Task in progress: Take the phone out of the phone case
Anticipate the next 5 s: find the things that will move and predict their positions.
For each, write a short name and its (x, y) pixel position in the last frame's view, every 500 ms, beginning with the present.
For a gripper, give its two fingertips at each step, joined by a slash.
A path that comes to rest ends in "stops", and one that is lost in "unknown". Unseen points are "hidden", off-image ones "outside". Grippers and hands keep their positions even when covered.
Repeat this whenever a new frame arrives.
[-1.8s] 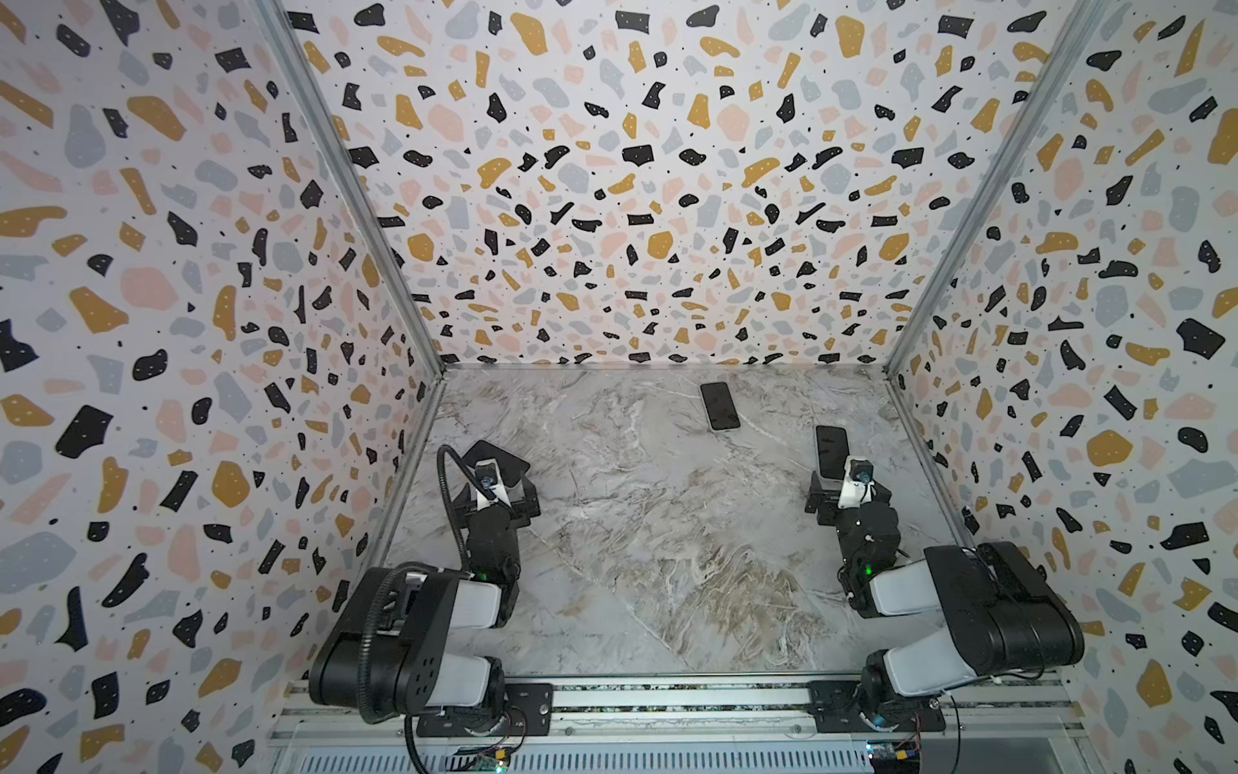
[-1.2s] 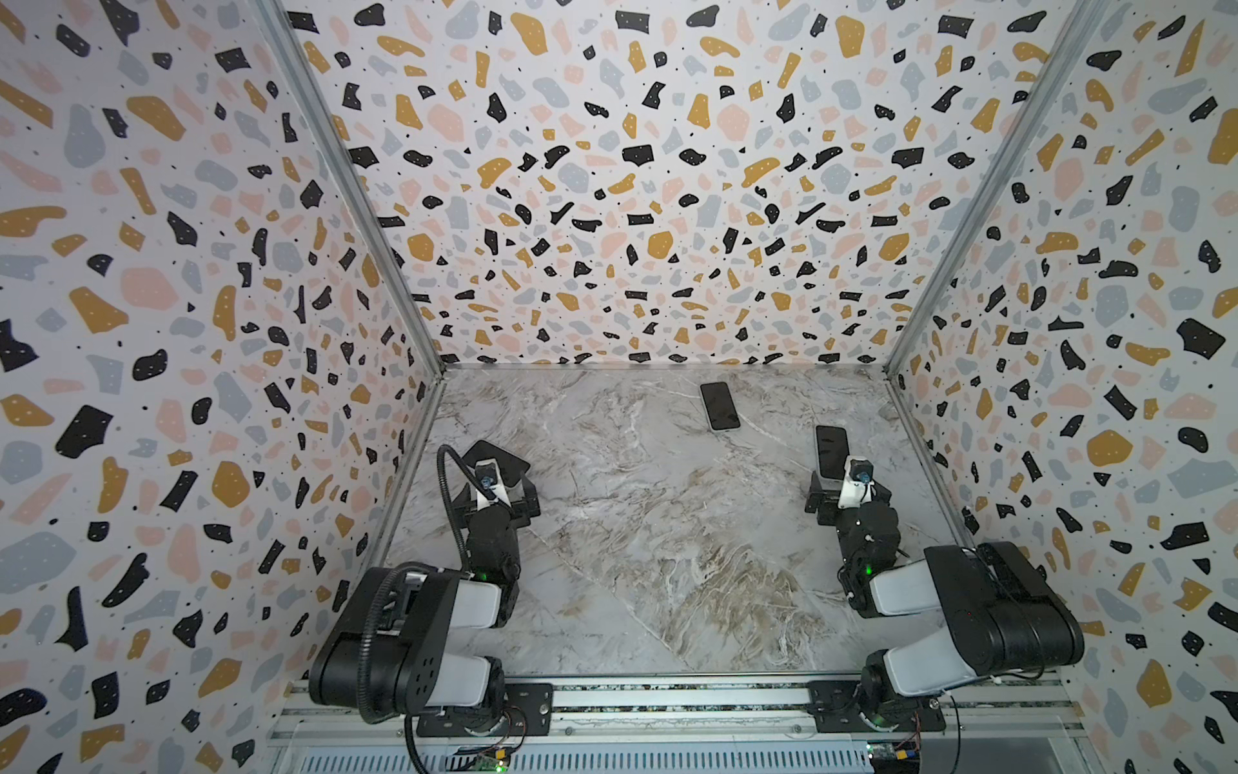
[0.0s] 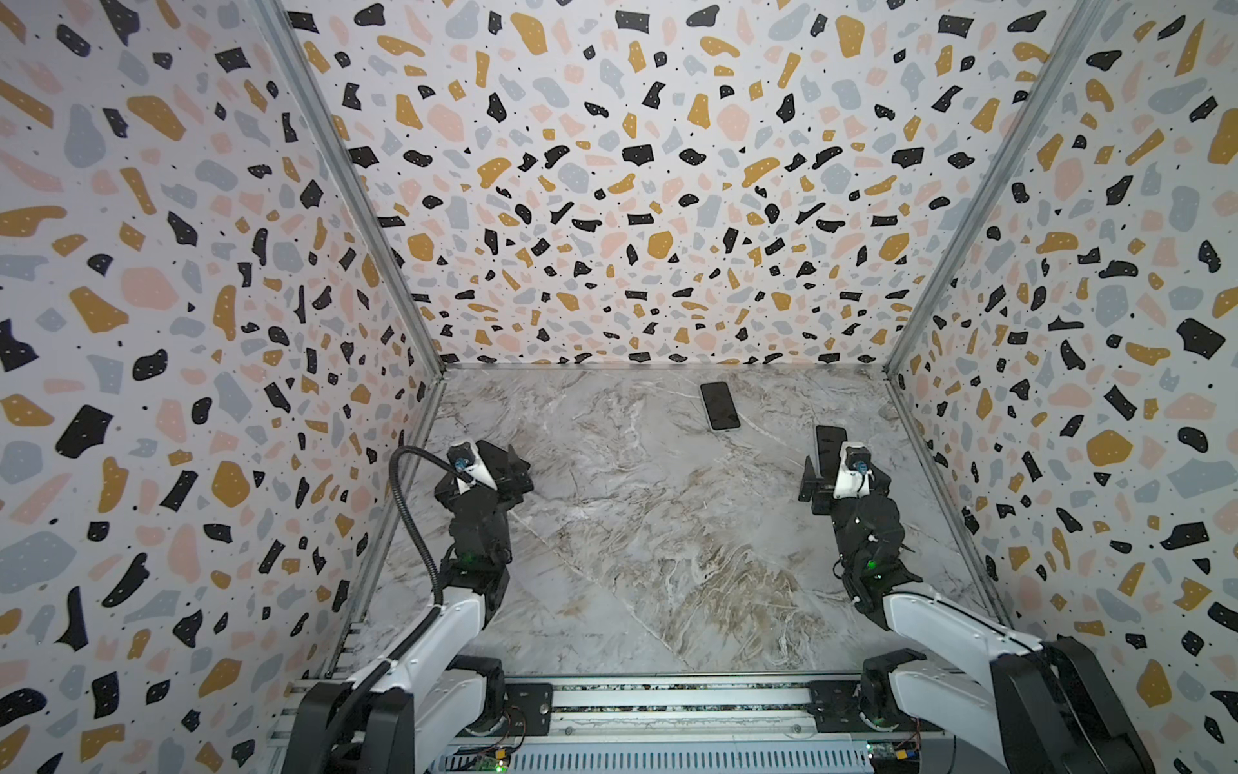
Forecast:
robot's left gripper: (457, 466)/(510, 449) (471, 450)/(524, 432) (493, 458)/(544, 441) (526, 471)/(579, 464) (542, 475)/(596, 474) stops
robot's right gripper: (808, 459)/(861, 460) (795, 444)/(844, 442) (767, 467)/(815, 463) (743, 455)/(791, 451) (718, 431)/(761, 424) (707, 428)/(746, 421) (707, 433)/(745, 426) (704, 429)/(742, 422) (703, 427)/(740, 421) (704, 417)/(740, 413) (704, 408)/(737, 405)

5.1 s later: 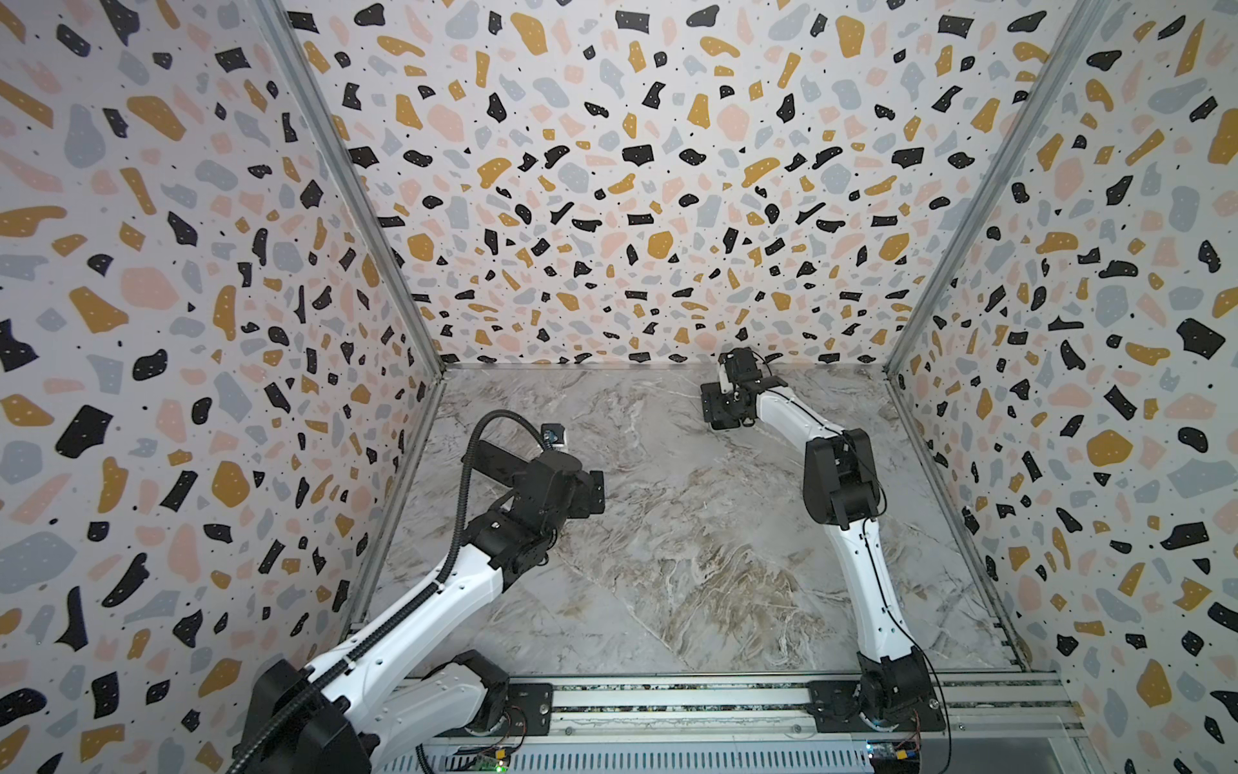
black smartphone: (720, 404) (720, 404) (723, 410) (725, 428) (708, 449) (684, 460) (669, 468) (666, 471) (667, 472) (661, 464) (647, 448)
light blue phone case: (720, 404) (720, 404) (723, 410) (725, 428) (708, 449) (684, 460) (669, 468) (666, 471) (667, 472) (661, 464) (647, 448)
robot's left gripper: (543, 476)/(596, 475) (553, 476)/(605, 473) (584, 478)/(630, 473) (607, 485)/(641, 470) (627, 487)/(654, 468) (645, 491)/(665, 468) (651, 482)/(663, 462) (651, 478)/(658, 465) (653, 475)/(656, 470) (656, 473)/(657, 470) (622, 438)/(624, 436)
robot's right gripper: (704, 408)/(736, 405) (706, 409)/(735, 406) (710, 415)/(738, 412) (714, 434)/(743, 432) (697, 460)/(725, 453) (670, 476)/(696, 463) (661, 484)/(684, 470) (660, 491)/(682, 475) (659, 494)/(682, 477) (664, 495)/(686, 476) (687, 469)/(717, 448)

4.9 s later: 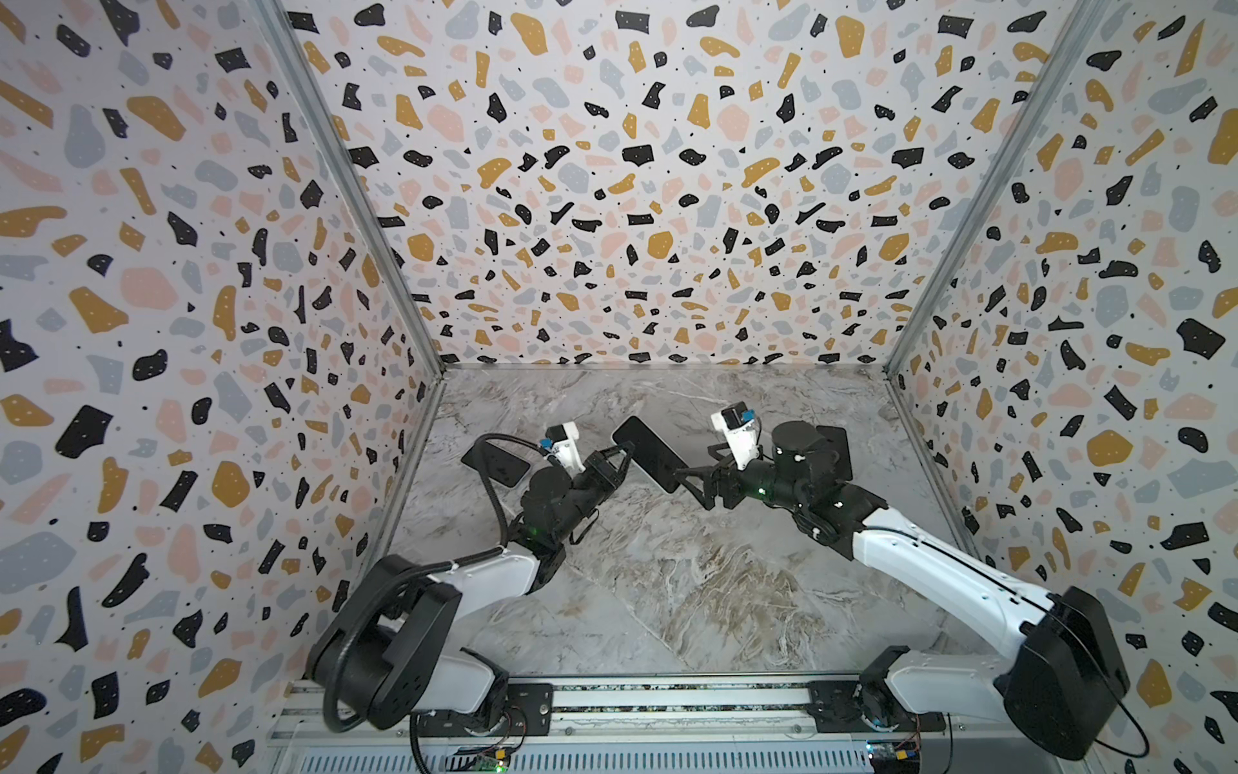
black smartphone: (652, 453) (628, 427) (636, 417) (648, 419) (651, 421) (653, 422) (654, 422) (657, 422) (662, 423) (678, 425) (695, 427)
light blue phone case: (652, 453) (628, 427) (636, 417) (648, 419) (651, 421) (653, 422) (654, 422) (657, 422) (662, 423) (678, 425) (695, 427)
robot's left gripper: (631, 449)/(633, 446) (598, 418)/(599, 417) (604, 413)/(604, 412) (622, 417)/(622, 416) (623, 417)/(623, 416) (625, 418)/(625, 417) (625, 418)/(625, 417) (630, 417)/(630, 415) (638, 419)/(638, 417) (647, 421)/(647, 419) (677, 412)/(677, 411)
robot's right gripper: (676, 474)/(706, 452) (701, 486)/(714, 461) (693, 497)/(689, 472) (684, 482)/(680, 469) (682, 476)/(679, 468) (681, 474)/(678, 467) (679, 472)/(678, 469) (678, 474)/(678, 471) (681, 475)/(682, 472) (706, 480)/(719, 462) (758, 466)/(761, 454)

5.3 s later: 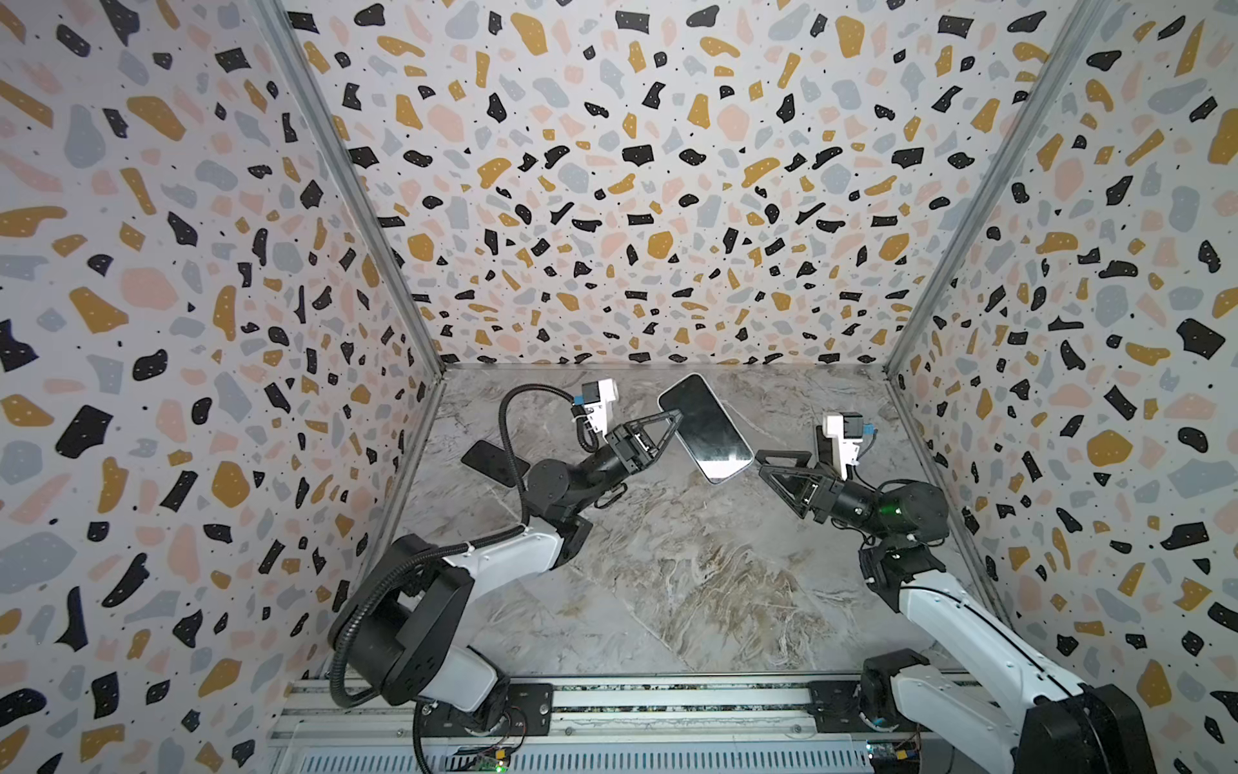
black smartphone: (706, 428) (709, 431) (712, 434) (714, 432) (714, 425) (714, 419) (716, 428) (714, 446) (705, 451) stops
light blue phone case: (706, 428) (709, 431) (712, 434) (714, 432) (714, 425) (714, 419) (716, 428) (714, 446) (705, 451) stops
robot's left gripper: (682, 414)/(682, 414) (692, 423)/(692, 422) (692, 422)/(691, 421) (690, 420)/(690, 420) (694, 410)/(693, 409) (702, 398)/(700, 396) (704, 394)/(703, 393) (697, 407)/(697, 407) (696, 428)/(697, 426) (700, 424)/(701, 423) (707, 429)/(708, 428)
robot's right gripper: (761, 470)/(757, 455) (759, 467)/(755, 459) (760, 468)/(757, 463) (759, 468)/(757, 467) (756, 463)/(754, 461) (751, 464)/(750, 461) (746, 467)/(745, 467) (764, 465)/(762, 457) (751, 501)/(749, 496) (736, 526)/(729, 523) (729, 519)/(722, 518)

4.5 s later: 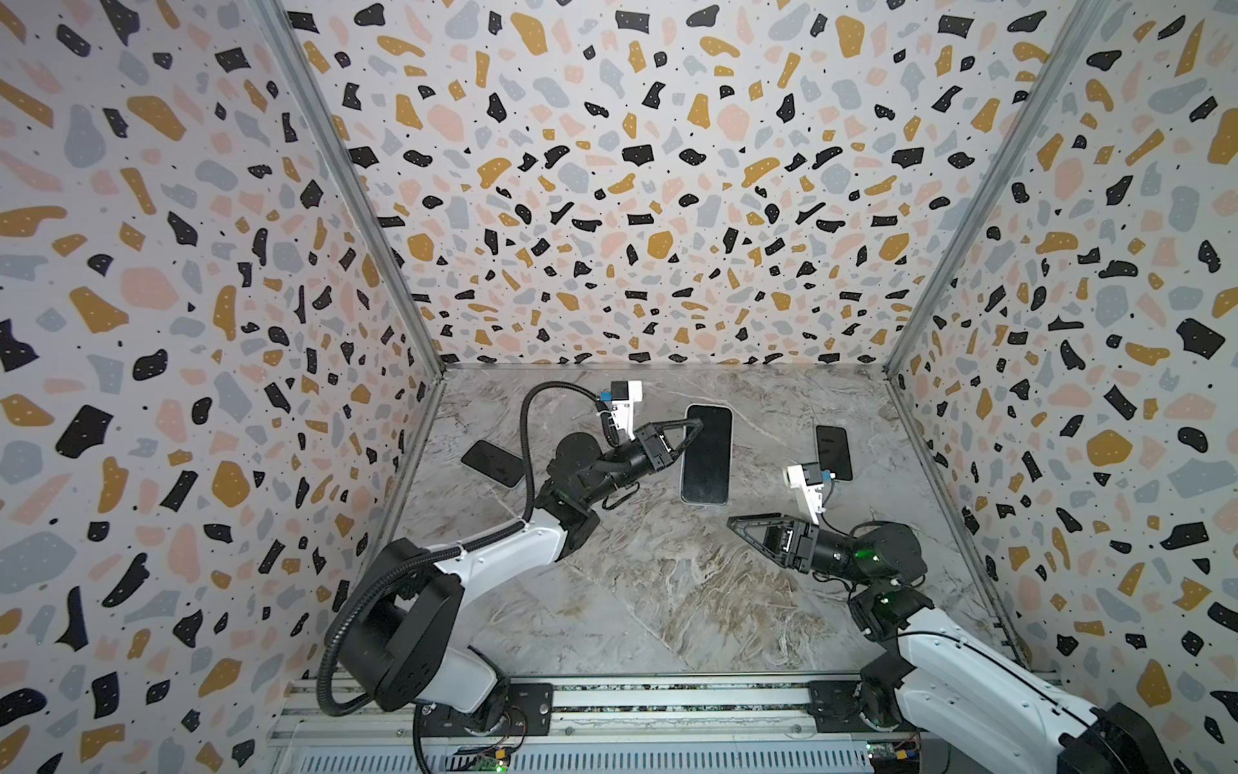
black smartphone: (706, 453) (710, 455) (714, 460) (720, 467) (723, 468) (727, 470) (731, 464) (735, 453) stops
light blue phone case: (706, 453) (710, 455) (714, 460) (720, 467) (723, 468) (727, 470) (731, 464) (735, 453) stops
robot's left gripper: (700, 424)/(701, 423) (707, 429)/(708, 428) (708, 431)/(709, 431) (716, 442)/(717, 441) (718, 443)/(719, 443) (718, 453)/(726, 449) (683, 456)/(700, 456) (663, 495)/(684, 506) (686, 496)/(698, 507) (702, 499)/(709, 504) (705, 503)/(711, 507)
robot's right gripper: (736, 526)/(729, 523) (729, 519)/(722, 518) (734, 514)/(728, 513) (734, 511)/(731, 511) (733, 512)/(732, 513) (736, 513)/(735, 514) (742, 506)/(741, 506) (743, 492)/(742, 493) stops

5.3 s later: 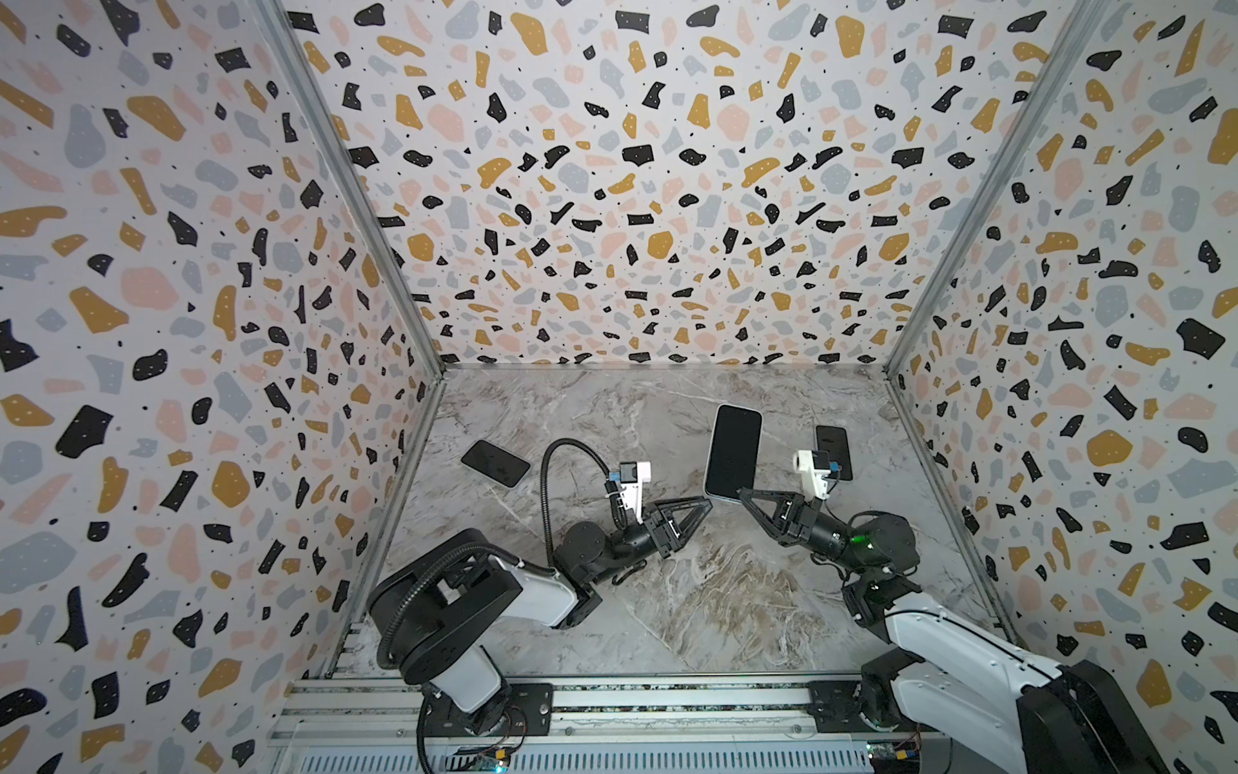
black smartphone: (733, 453) (733, 453) (733, 453) (732, 453) (731, 453) (732, 453) (739, 451) (735, 462) (725, 488) (713, 513) (700, 526)
light blue phone case: (733, 453) (733, 453) (733, 453) (732, 453) (731, 453) (727, 455) (715, 456) (680, 451) (664, 481) (651, 512) (654, 528)
robot's left gripper: (705, 502)/(711, 506) (704, 500)/(710, 504) (705, 499)/(710, 503) (707, 496)/(711, 500) (711, 489)/(714, 491) (710, 489)/(712, 490) (700, 492)/(701, 492) (667, 484)/(669, 484) (640, 510)/(643, 509) (639, 540)/(642, 539) (643, 555)/(646, 554)
robot's right gripper: (741, 493)/(740, 494) (741, 493)/(740, 494) (740, 494)/(739, 495) (739, 495)/(738, 496) (739, 494)/(738, 495) (742, 494)/(740, 495) (747, 494)/(745, 494) (744, 502)/(743, 503) (735, 523)/(736, 524) (720, 549)/(721, 551) (708, 557)/(710, 559)

